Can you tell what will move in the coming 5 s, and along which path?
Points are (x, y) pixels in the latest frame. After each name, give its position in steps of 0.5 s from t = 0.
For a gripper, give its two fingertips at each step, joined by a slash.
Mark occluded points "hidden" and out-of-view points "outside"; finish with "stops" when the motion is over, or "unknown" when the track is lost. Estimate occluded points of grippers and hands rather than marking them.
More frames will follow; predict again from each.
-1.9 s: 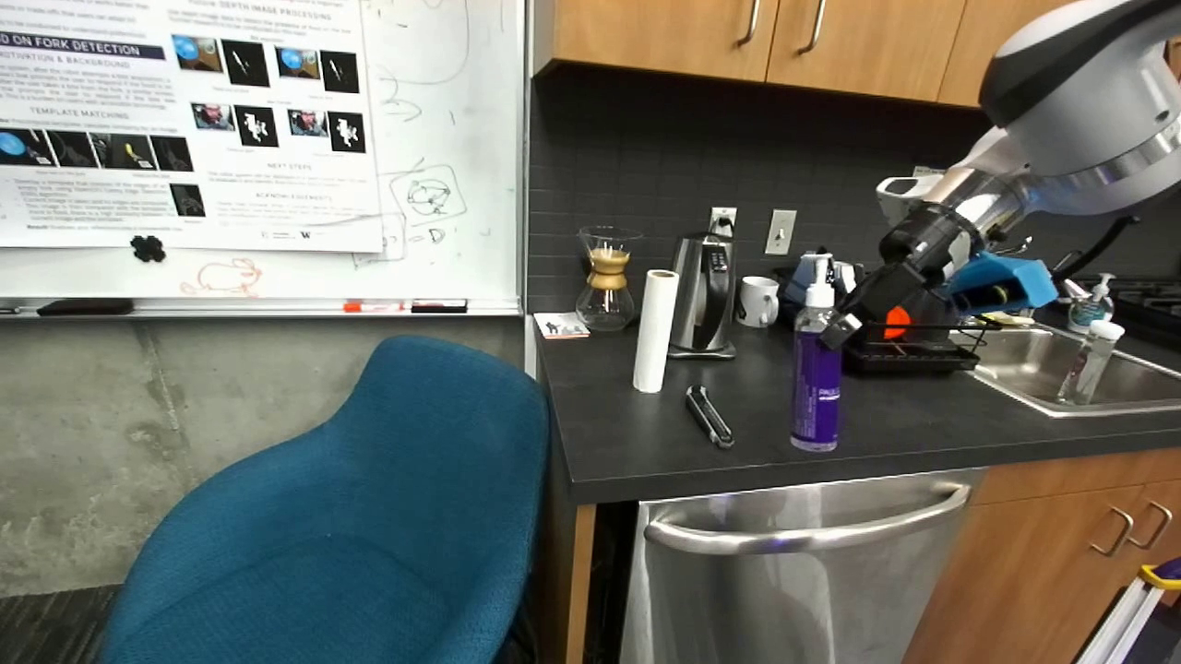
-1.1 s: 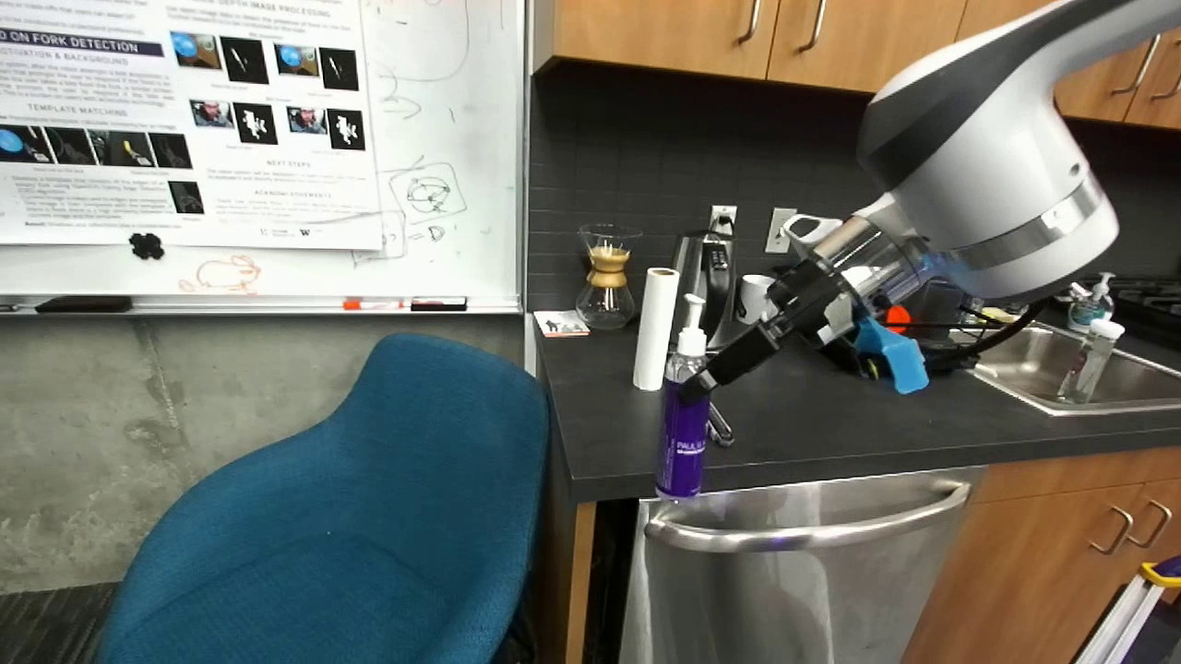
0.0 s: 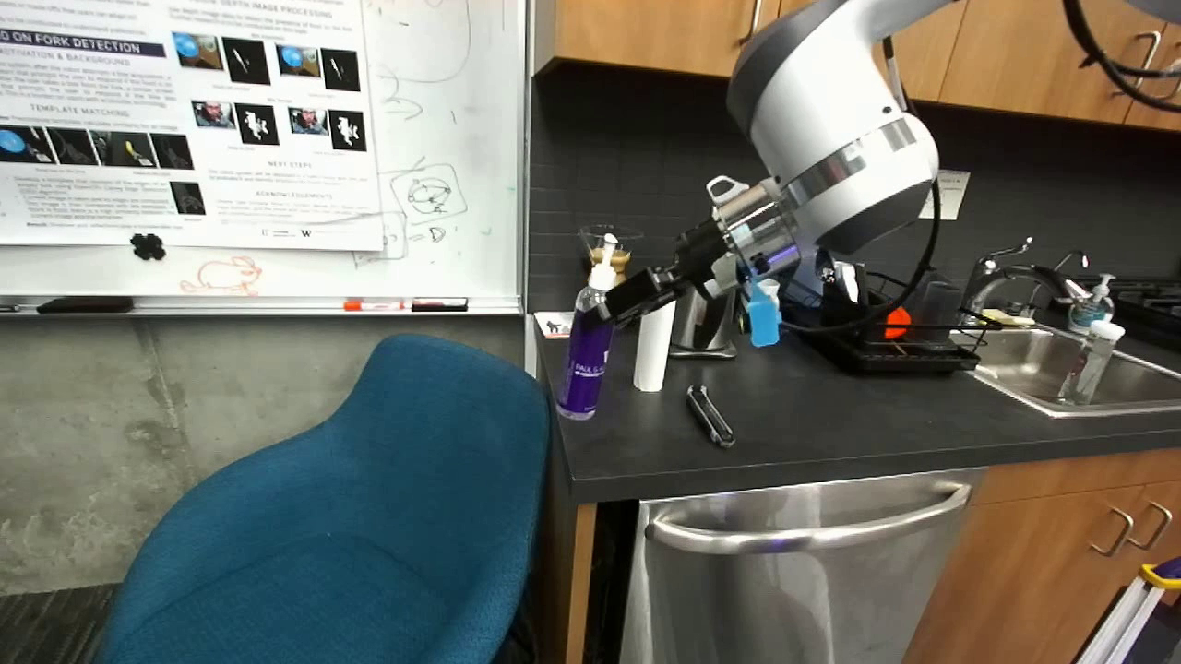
purple pump bottle: (589, 336) (552, 315) (566, 327) (584, 342) (595, 347) (601, 344) stops
gripper: (598, 327)/(583, 328) (560, 303)/(542, 313) (571, 312)/(552, 324) (604, 347)/(583, 358) (599, 371)/(576, 378) (607, 361)/(586, 366) (637, 371)/(604, 381) (656, 390)/(618, 404) (668, 411)/(633, 424) (703, 425)/(670, 442) (702, 447)/(675, 466)

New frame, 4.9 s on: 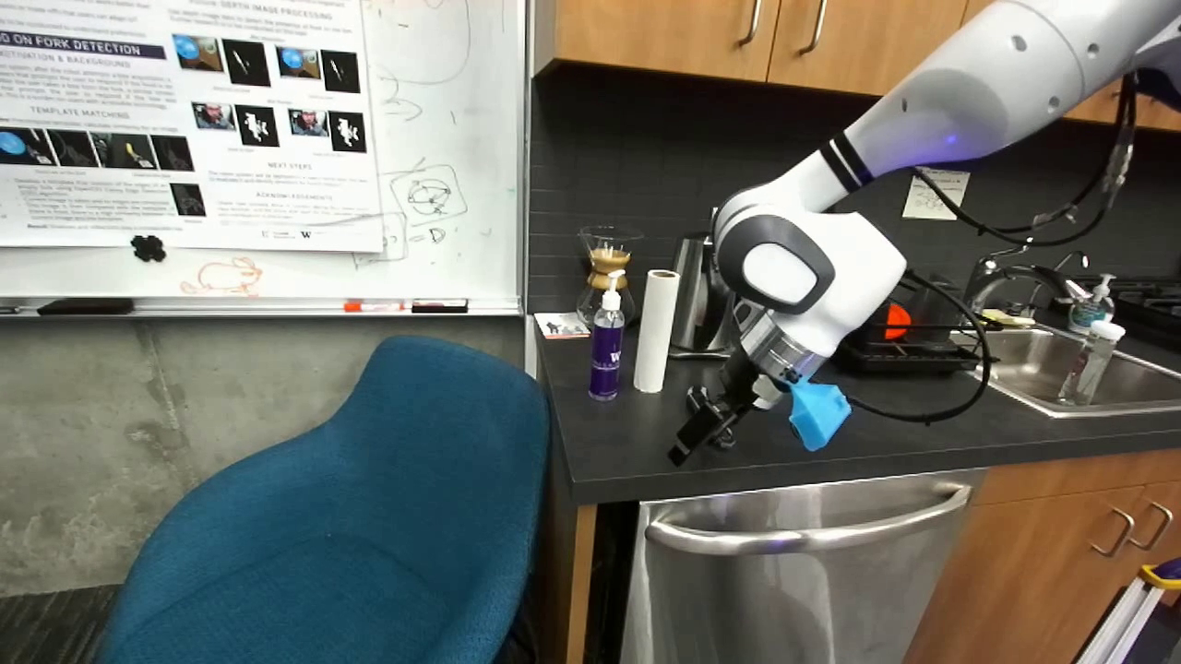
gripper: (702, 442)/(674, 461) (716, 458)/(692, 479) (732, 459)/(712, 481) (710, 429)/(698, 456) (681, 421)/(685, 462) (690, 420)/(674, 446) (709, 409)/(670, 419) (739, 422)/(688, 419) (759, 442)/(703, 429) (745, 429)/(690, 409) (726, 422)/(674, 412)

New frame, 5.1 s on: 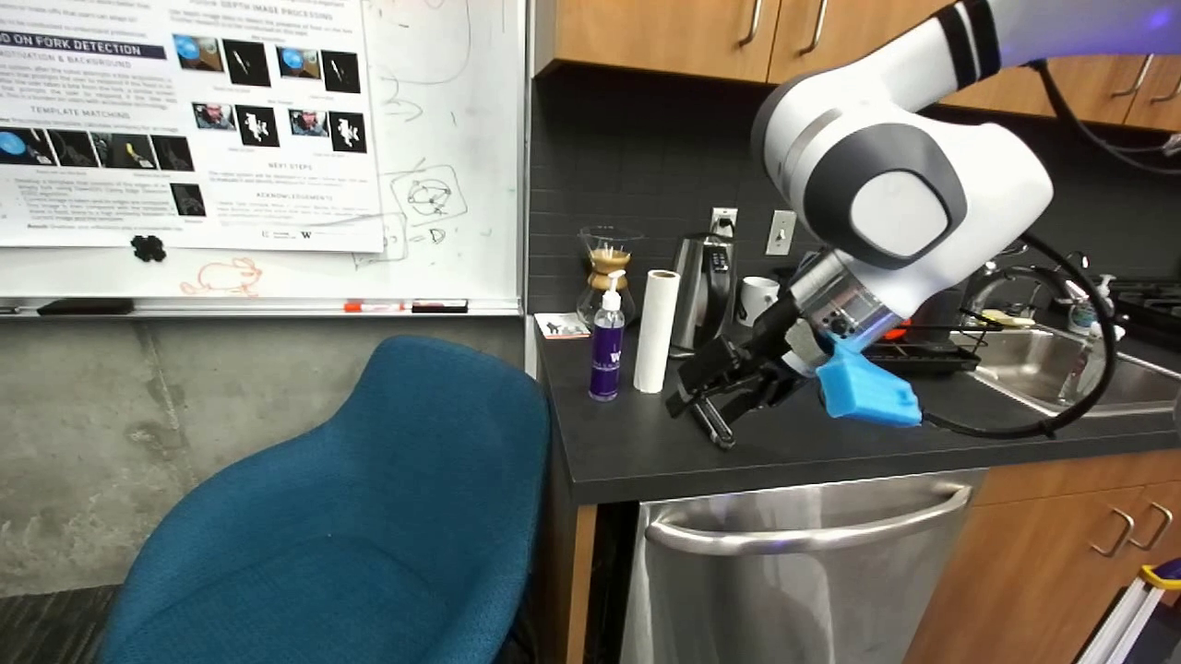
gripper: (722, 420)/(672, 412) (687, 381)/(654, 386) (653, 178)/(639, 143) outside outside outside (720, 85)/(693, 31) (760, 144)/(724, 118) (810, 160)/(770, 155) (846, 182)/(808, 196) (880, 214)/(848, 240)

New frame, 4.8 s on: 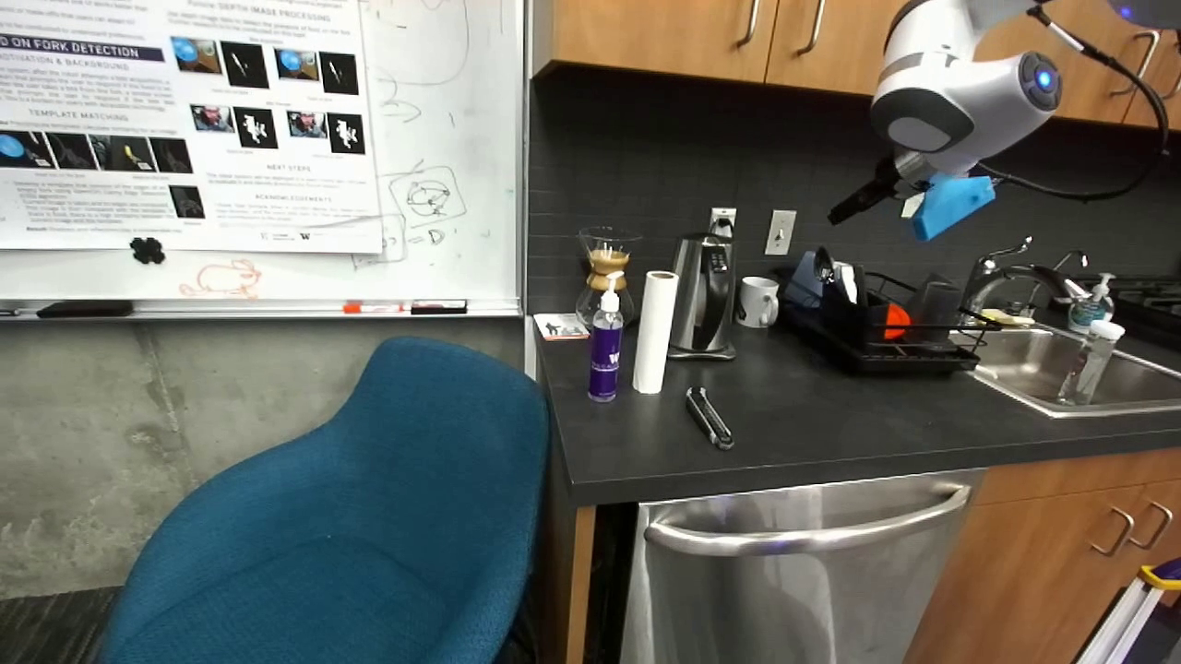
gripper: (867, 199)/(831, 220) (890, 253)/(866, 286) (884, 344)/(870, 379) (873, 389)/(852, 416) (854, 319)/(834, 344) (831, 230)/(820, 269) (869, 119)/(851, 170) (878, 89)/(865, 156) (873, 52)/(866, 125) (854, 43)/(853, 114) (854, 43)/(853, 115)

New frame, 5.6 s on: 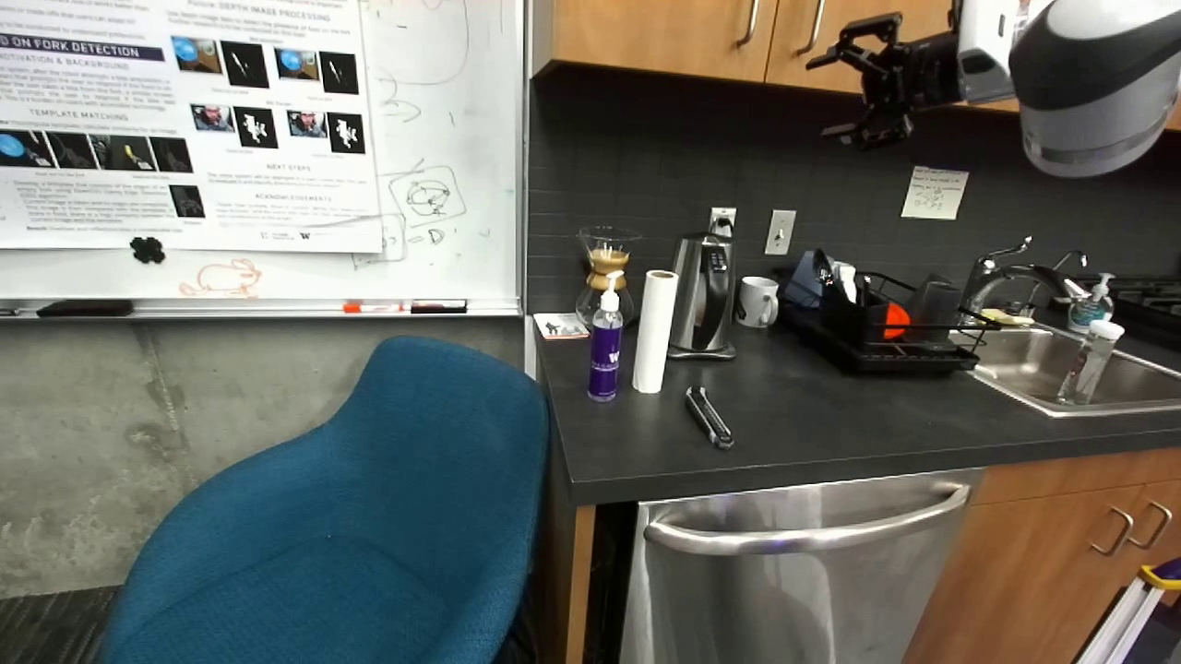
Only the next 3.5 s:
gripper: (808, 70)/(820, 133) (786, 118)/(819, 156) (839, 128)/(882, 159) (849, 127)/(893, 169) (836, 128)/(880, 171) (836, 126)/(885, 166) (809, 145)/(863, 175) (778, 210)/(834, 229)

